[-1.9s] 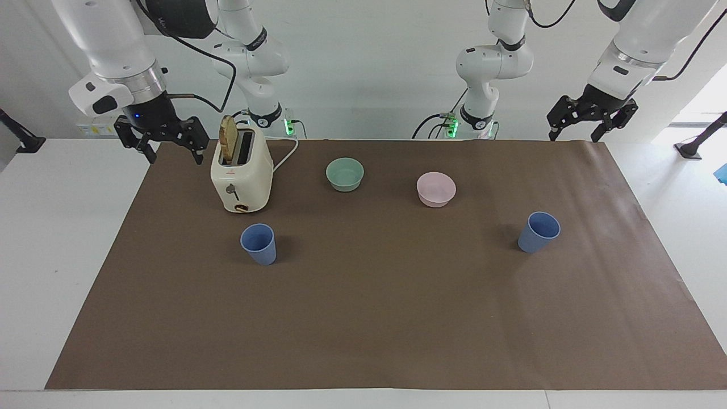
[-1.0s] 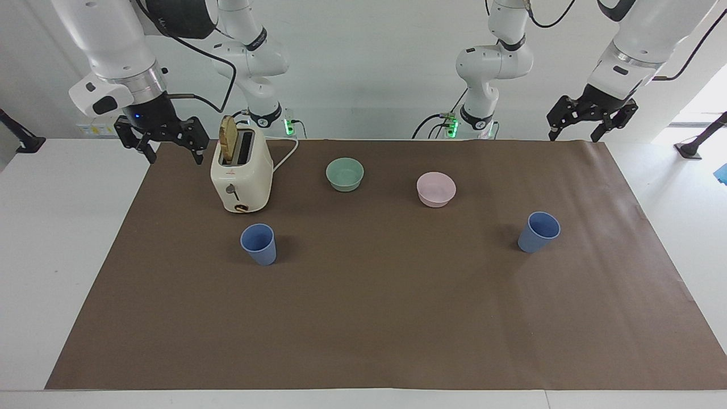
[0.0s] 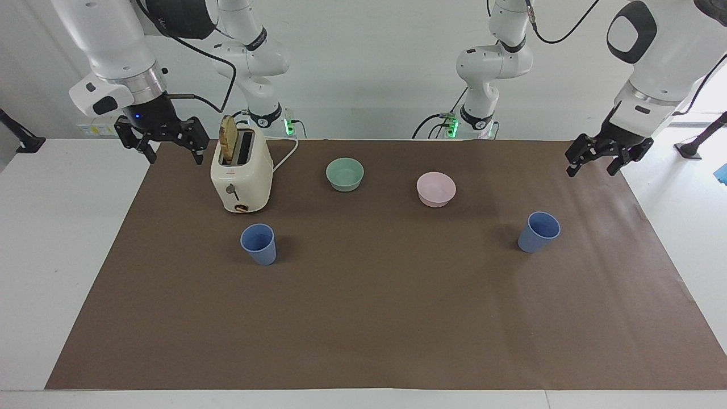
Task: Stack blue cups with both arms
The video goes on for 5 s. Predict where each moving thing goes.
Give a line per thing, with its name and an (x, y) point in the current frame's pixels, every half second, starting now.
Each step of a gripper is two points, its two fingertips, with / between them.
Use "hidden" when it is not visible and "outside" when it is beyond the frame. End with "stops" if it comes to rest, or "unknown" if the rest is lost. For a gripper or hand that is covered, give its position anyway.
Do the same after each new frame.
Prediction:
blue cup: (538, 232) (538, 232) (538, 232) (538, 232) (544, 234) (541, 232) (482, 230) (434, 235) (399, 239) (390, 239) (390, 239)
robot's left gripper: (573, 186)/(610, 183) (567, 218)/(599, 214) (547, 230)/(575, 224) (546, 231)/(566, 225) (558, 231)/(560, 231) (547, 226)/(548, 226) (451, 221)/(453, 221) (417, 235)/(419, 235) (409, 234)/(410, 234) (402, 236)/(405, 235) (418, 236)/(447, 228)

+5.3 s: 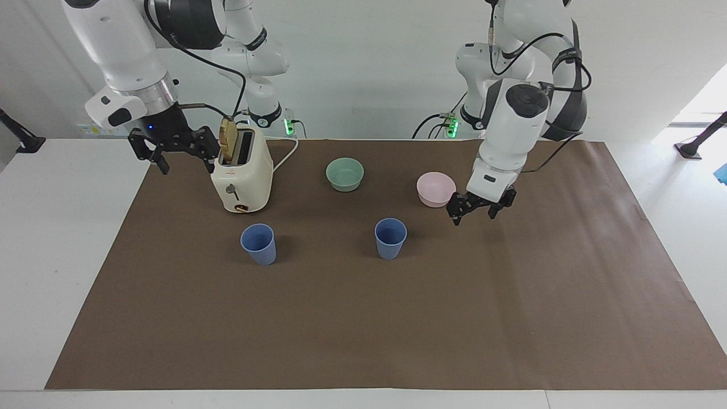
blue cup: (259, 243) (259, 243) (259, 243) (259, 243) (260, 244) (272, 241) (313, 224) (364, 207) (382, 203) (391, 208) (390, 215)
robot's left gripper: (458, 224)/(491, 217) (505, 198)/(542, 197) (529, 176)/(567, 177) (549, 149)/(589, 151) (554, 124)/(596, 127) stops
robot's right gripper: (171, 176)/(213, 175) (217, 222)/(253, 219) (225, 233)/(259, 230) (227, 242)/(260, 238) (240, 245)/(249, 243) (253, 246)/(255, 245) (296, 222)/(298, 222) (346, 206)/(348, 205) (366, 200)/(368, 199) (373, 208)/(375, 208) (374, 215)/(375, 215)

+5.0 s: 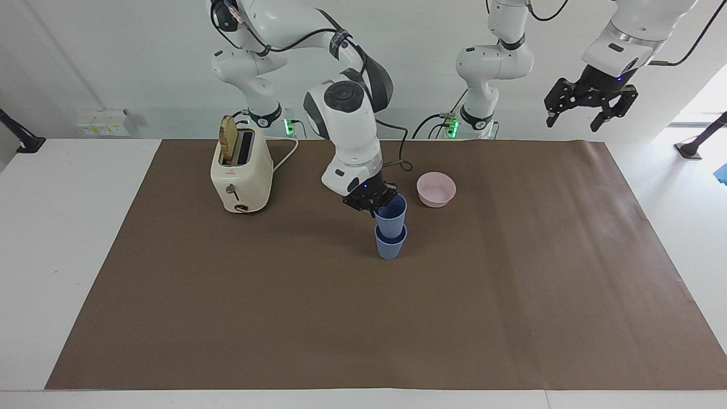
blue cup: (390, 215) (391, 220) (389, 228) stops
robot's right gripper: (374, 215)/(375, 215) (373, 223)/(375, 223) (373, 227)/(375, 227) (368, 228)/(378, 227) (364, 228)/(383, 226) (322, 211)/(358, 208) (264, 190)/(304, 188) (234, 183)/(276, 183) (177, 167)/(220, 171) (145, 162)/(190, 164) (146, 157)/(191, 158)

